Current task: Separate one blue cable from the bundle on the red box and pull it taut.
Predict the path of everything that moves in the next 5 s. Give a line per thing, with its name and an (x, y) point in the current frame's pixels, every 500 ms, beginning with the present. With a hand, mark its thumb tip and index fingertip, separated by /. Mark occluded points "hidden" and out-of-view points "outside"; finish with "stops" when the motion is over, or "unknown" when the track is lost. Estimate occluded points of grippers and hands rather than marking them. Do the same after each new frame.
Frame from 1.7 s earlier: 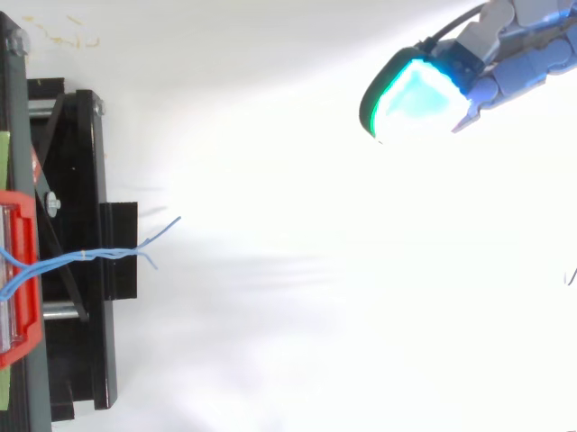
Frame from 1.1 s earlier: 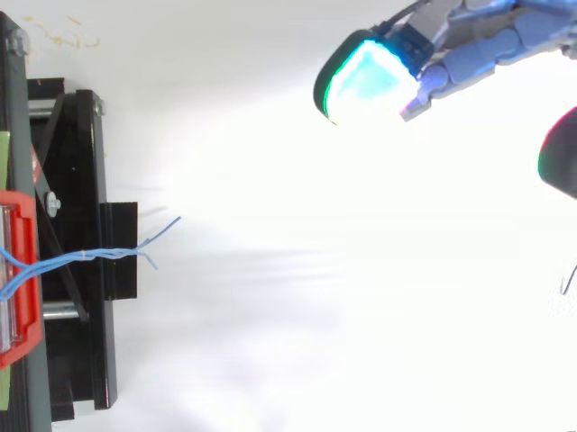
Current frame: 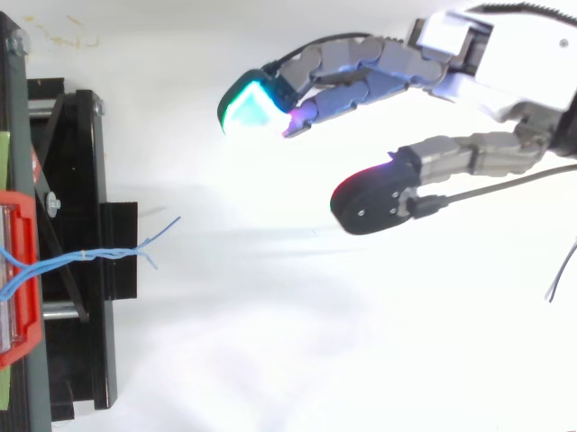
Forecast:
single blue cable: (74, 257) (74, 257) (74, 257) (74, 257) (74, 257) (78, 262) (94, 271) (97, 279) (100, 289) (100, 313) (116, 339)
taped blue cable bundle: (87, 256) (87, 256) (87, 256) (87, 256) (87, 256) (92, 263) (101, 273) (105, 282) (113, 297) (113, 323) (118, 343)
robot hand: (334, 193)/(238, 135) (273, 200)/(198, 149) (211, 207)/(158, 164) (170, 243)/(125, 205) (149, 276)/(111, 244) (147, 287)/(122, 262) (150, 303)/(137, 287) (148, 315)/(134, 300) (148, 331)/(135, 312) (149, 361)/(135, 343) (154, 374)/(136, 370)

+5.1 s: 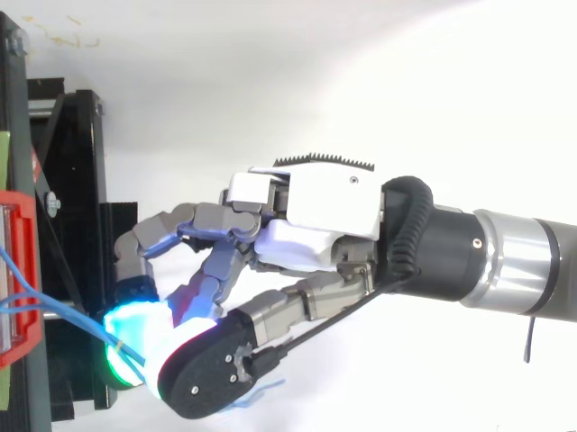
single blue cable: (121, 345) (123, 340) (125, 336) (128, 324) (128, 312) (126, 311) (131, 315) (130, 316) (123, 313) stops
taped blue cable bundle: (119, 347) (119, 347) (120, 347) (123, 335) (126, 321) (126, 319) (125, 324) (124, 327) (122, 328) (114, 324) (105, 320)
robot hand: (155, 376)/(136, 374) (153, 372)/(136, 370) (151, 367)/(136, 365) (150, 352)/(142, 347) (146, 332)/(149, 327) (144, 325)/(151, 322) (147, 334)/(150, 328) (149, 338)/(149, 333) (148, 337)/(149, 334) (146, 327)/(151, 332) (144, 318)/(153, 331)

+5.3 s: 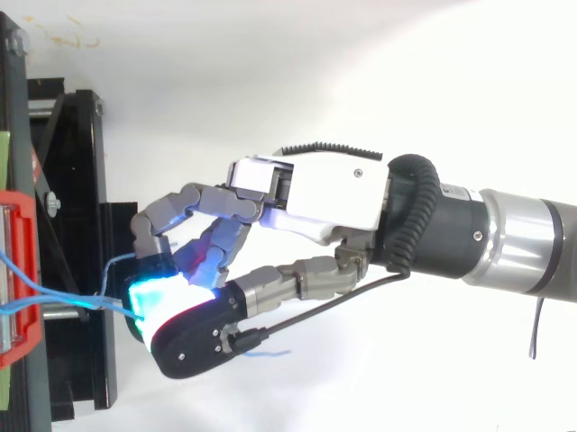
single blue cable: (133, 315) (126, 313) (130, 301) (127, 297) (122, 305) (120, 304) (120, 305) (120, 297) (119, 276) (118, 256) (121, 253)
taped blue cable bundle: (94, 301) (94, 301) (90, 300) (89, 306) (87, 311) (87, 312) (87, 312) (87, 304) (86, 291) (86, 278) (87, 282)
robot hand: (151, 337)/(155, 332) (161, 360)/(160, 337) (152, 345)/(152, 330) (149, 334)/(147, 325) (150, 336)/(146, 330) (150, 337)/(147, 330) (152, 339)/(147, 331) (159, 332)/(156, 325) (172, 315)/(171, 309) (185, 298)/(185, 293) (190, 305)/(188, 299)

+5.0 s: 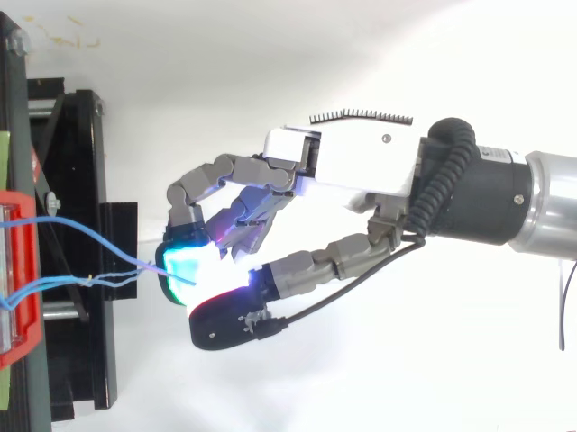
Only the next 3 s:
single blue cable: (121, 253) (133, 252) (141, 248) (136, 228) (132, 215) (132, 210) (132, 210)
taped blue cable bundle: (87, 282) (85, 269) (86, 259) stops
robot hand: (190, 305)/(188, 299) (217, 284)/(219, 280) (241, 276)/(244, 272) (233, 284)/(233, 278) (227, 286)/(226, 281) stops

